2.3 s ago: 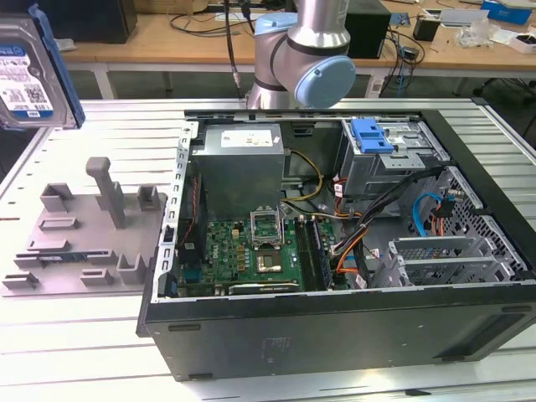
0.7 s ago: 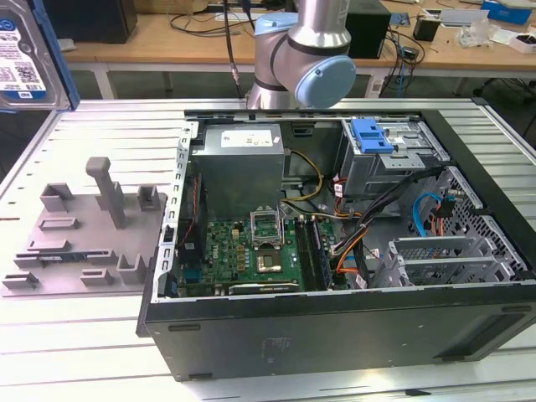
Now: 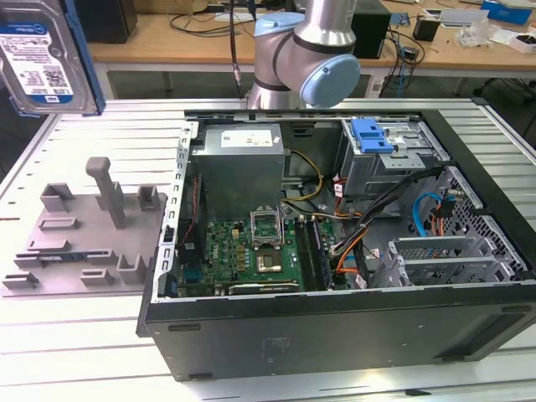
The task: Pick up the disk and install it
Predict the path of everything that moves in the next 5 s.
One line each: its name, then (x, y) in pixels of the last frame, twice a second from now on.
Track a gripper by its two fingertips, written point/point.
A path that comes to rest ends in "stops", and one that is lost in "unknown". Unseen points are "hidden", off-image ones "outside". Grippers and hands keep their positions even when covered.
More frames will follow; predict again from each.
hard disk in blue caddy: (36, 58) (56, 61) (77, 64) (98, 68) (116, 71) (138, 74) (165, 79) (194, 83) (218, 87) (240, 91) (280, 99)
gripper: (10, 12)/outside (28, 15)/(17, 24) (50, 19)/(40, 28) (75, 23)/(67, 32) (96, 27)/(88, 36) (121, 31)/(114, 41) (145, 35)/(140, 45) (177, 40)/(174, 51) (201, 45)/(199, 55) (226, 49)/(225, 60) (255, 55)/(256, 67)

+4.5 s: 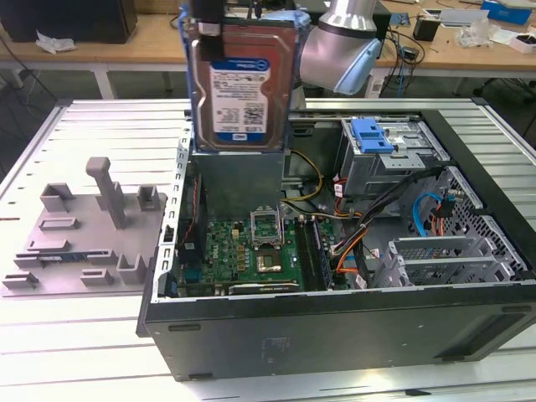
hard disk in blue caddy: (240, 91) (280, 99) (319, 108) (358, 116) (374, 119) (374, 119) (374, 119) (374, 119) (383, 126) (393, 133) (399, 139)
gripper: (226, 49)/(225, 60) (255, 55)/(256, 67) (309, 66)/(313, 79) (342, 72)/(348, 86) (351, 74)/(358, 87) (350, 74)/(357, 87) (350, 74)/(357, 87) (352, 74)/(359, 88) (361, 80)/(368, 94) (367, 88)/(375, 103) (374, 95)/(383, 111)

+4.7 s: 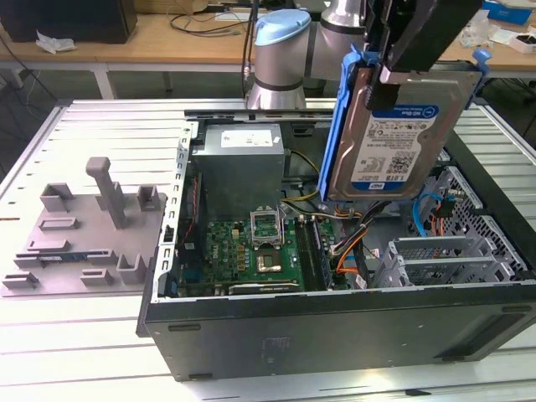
hard disk in blue caddy: (396, 136) (400, 141) (404, 146) (405, 147) (407, 148) (414, 150) (422, 153) (435, 157) (453, 159) (476, 160) (492, 161)
gripper: (370, 90)/(378, 106) (376, 97)/(385, 114) (378, 101)/(387, 119) (378, 101)/(387, 119) (379, 101)/(388, 119) (386, 102)/(395, 121) (394, 107)/(404, 126) (405, 111)/(416, 130) (427, 112)/(439, 132) (450, 113)/(464, 133) (475, 115)/(491, 134)

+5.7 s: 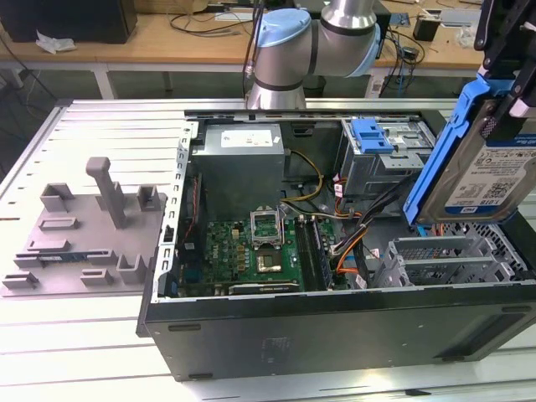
hard disk in blue caddy: (497, 162) (499, 163) (497, 165) (496, 168) (496, 170) (495, 172) (495, 173) (494, 175) (493, 178) (492, 181) (490, 183)
gripper: (477, 115)/(493, 134) (478, 117)/(494, 136) (476, 121)/(492, 140) (475, 124)/(490, 143) (475, 125)/(490, 144) (474, 127)/(489, 147) (474, 130)/(489, 149) (473, 132)/(489, 151) (472, 134)/(487, 153) (470, 138)/(485, 157) (469, 141)/(484, 160)

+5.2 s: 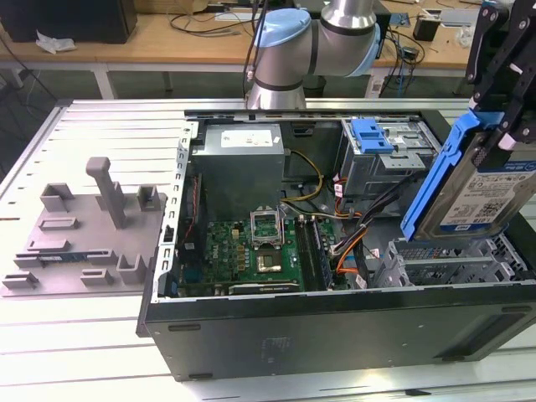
hard disk in blue caddy: (490, 184) (489, 187) (488, 189) (487, 192) (486, 194) (484, 196) (483, 198) (482, 200) (480, 203) (478, 206) (477, 209)
gripper: (469, 142)/(483, 161) (468, 146)/(483, 165) (468, 149)/(482, 168) (466, 151)/(481, 171) (464, 154)/(479, 174) (463, 157)/(477, 177) (462, 159)/(476, 179) (461, 162)/(475, 181) (459, 165)/(473, 185) (457, 168)/(471, 188) (455, 172)/(468, 191)

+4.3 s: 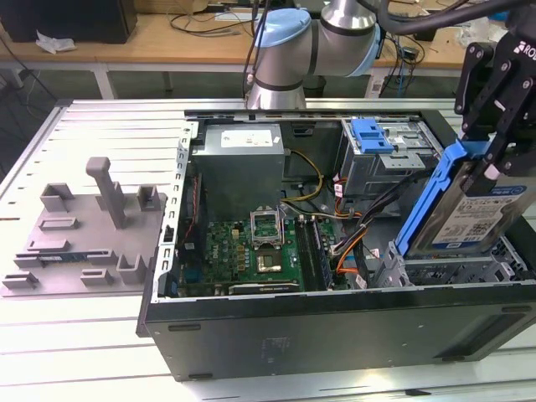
hard disk in blue caddy: (479, 205) (478, 208) (476, 211) (473, 214) (471, 218) (468, 222) (466, 225) (464, 228) (462, 230) (460, 233) (450, 246)
gripper: (458, 167)/(472, 187) (456, 170)/(469, 190) (454, 175)/(466, 194) (451, 179)/(464, 198) (448, 184)/(460, 203) (446, 187)/(458, 207) (444, 190)/(456, 210) (442, 194)/(453, 213) (440, 197)/(451, 216) (439, 200)/(450, 219) (436, 196)/(453, 225)

